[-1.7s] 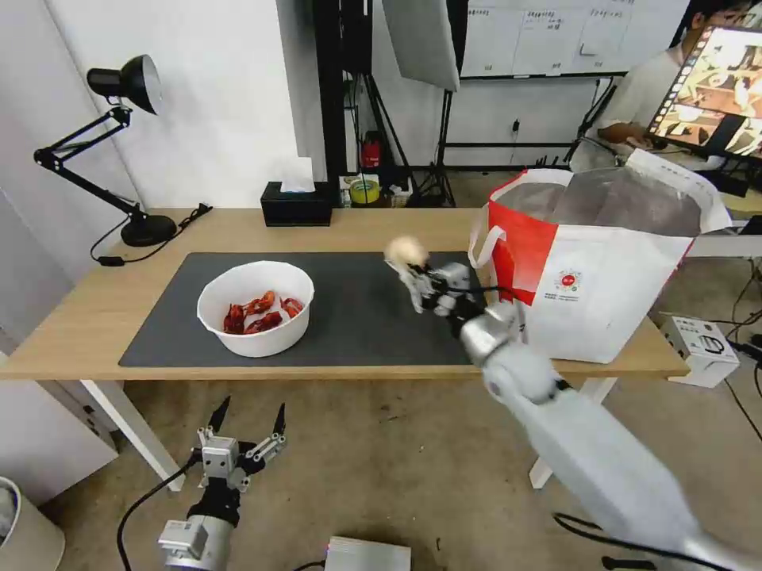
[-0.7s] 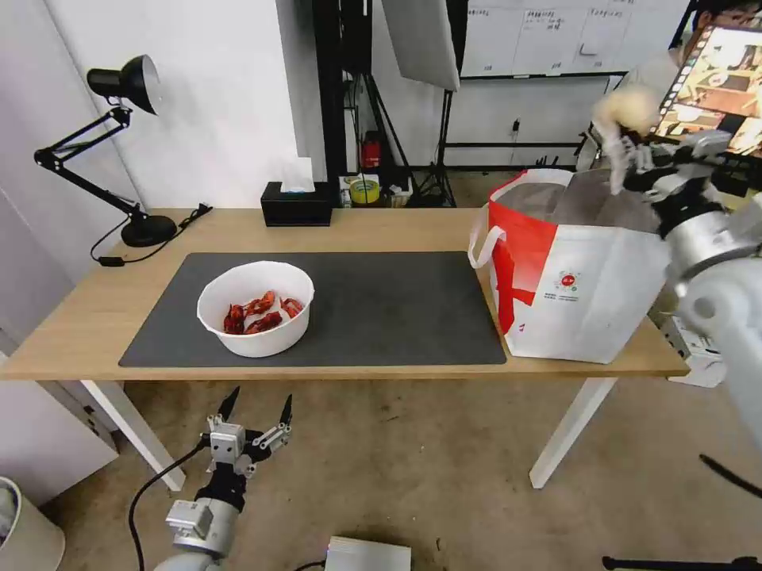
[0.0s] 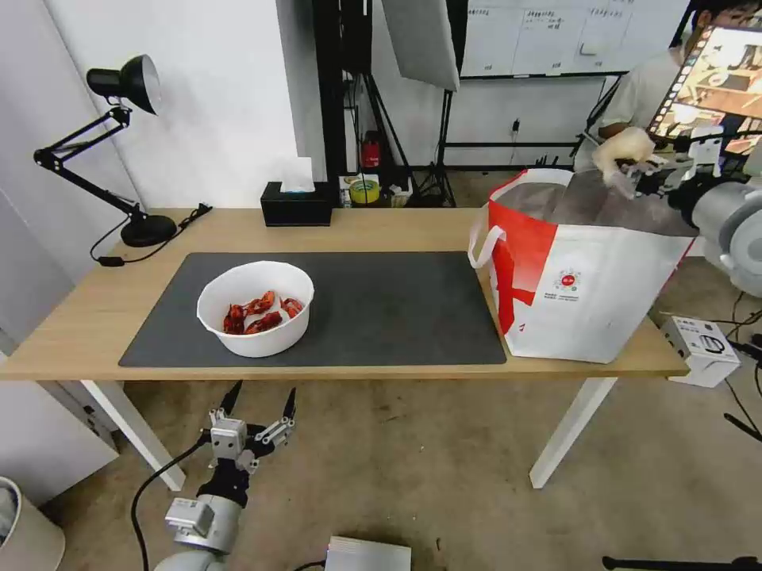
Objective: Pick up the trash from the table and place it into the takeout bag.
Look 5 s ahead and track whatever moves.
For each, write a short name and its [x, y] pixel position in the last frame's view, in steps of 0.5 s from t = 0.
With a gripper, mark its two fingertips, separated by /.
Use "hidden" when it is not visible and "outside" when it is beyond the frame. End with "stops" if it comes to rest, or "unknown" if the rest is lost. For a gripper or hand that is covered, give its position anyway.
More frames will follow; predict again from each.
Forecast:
robot's left gripper: [239, 383]/[295, 390] [240, 381]/[295, 388] [237, 380]/[293, 386] [236, 382]/[292, 389] [231, 372]/[286, 382] [234, 368]/[288, 378] [228, 363]/[282, 372] [225, 362]/[280, 370] [224, 362]/[279, 368] [229, 355]/[284, 361] [198, 323]/[254, 330]
robot's right gripper: [636, 156]/[624, 156] [644, 167]/[601, 167] [624, 133]/[569, 135] [581, 137]/[525, 150] [549, 271]/[493, 291] [551, 353]/[497, 365] [520, 382]/[468, 387] [502, 373]/[449, 380] [501, 360]/[447, 367] [513, 360]/[458, 365] [513, 360]/[458, 365]

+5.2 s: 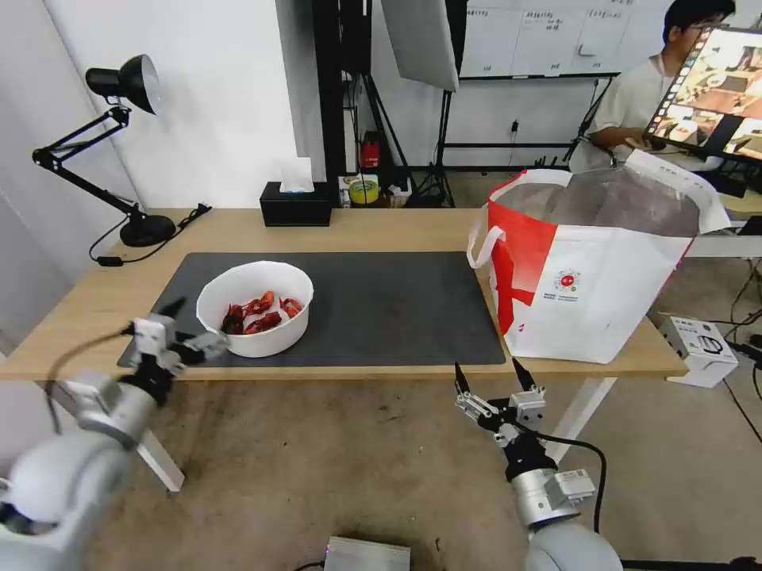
white bowl with crayfish shells: [256, 308] [256, 308] [256, 308] [256, 308] [256, 308] [267, 312] [313, 301] [359, 290] [426, 272] [536, 229] [630, 192]
robot's left gripper: [186, 303]/[241, 314] [166, 262]/[214, 267] [184, 279]/[227, 281] [200, 292]/[241, 295] [215, 292]/[245, 295] [225, 297]/[233, 298] [237, 298]/[237, 298] [293, 275]/[293, 275] [378, 226]/[378, 226] [461, 195]/[461, 195] [567, 144]/[568, 143]

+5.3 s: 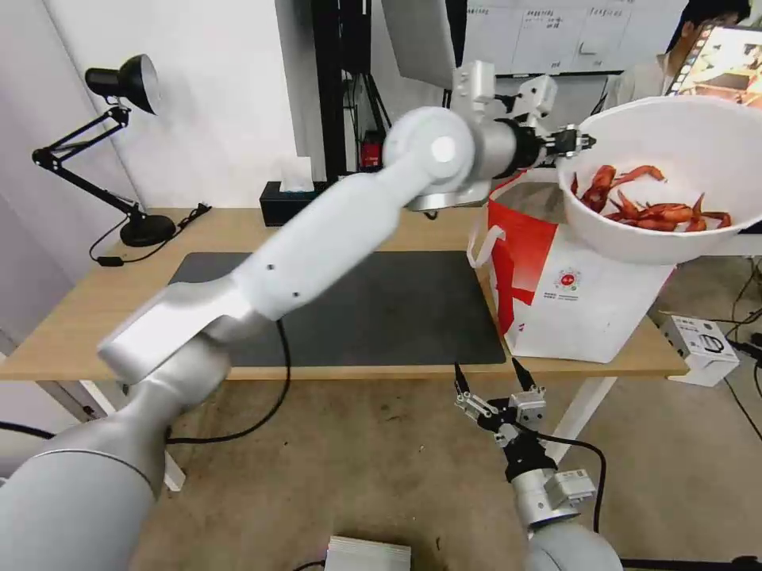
white bowl with crayfish shells: [667, 178] [672, 150] [649, 149] [609, 172] [589, 197] [573, 221] hidden hidden hidden hidden hidden
robot's left gripper: [592, 140]/[592, 140] [594, 122]/[595, 122] [565, 123]/[565, 122] [534, 145]/[534, 145] [530, 169]/[532, 169] [518, 175]/[554, 168] [511, 177]/[572, 166] [524, 175]/[586, 164] [503, 140]/[565, 138] [405, 176]/[453, 190] [309, 228]/[355, 242]

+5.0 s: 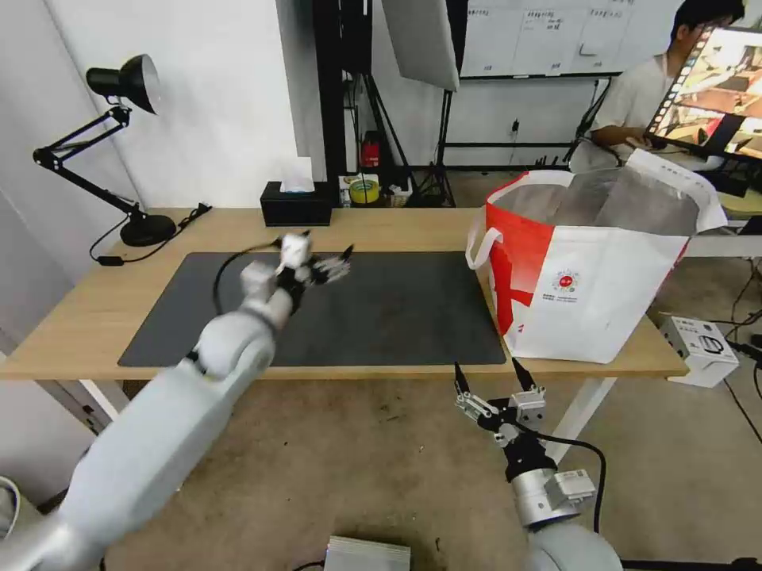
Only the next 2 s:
robot's left gripper: [309, 228]/[355, 242] [247, 284]/[299, 293] [212, 320]/[266, 328] [172, 338]/[234, 338] [168, 347]/[232, 346]

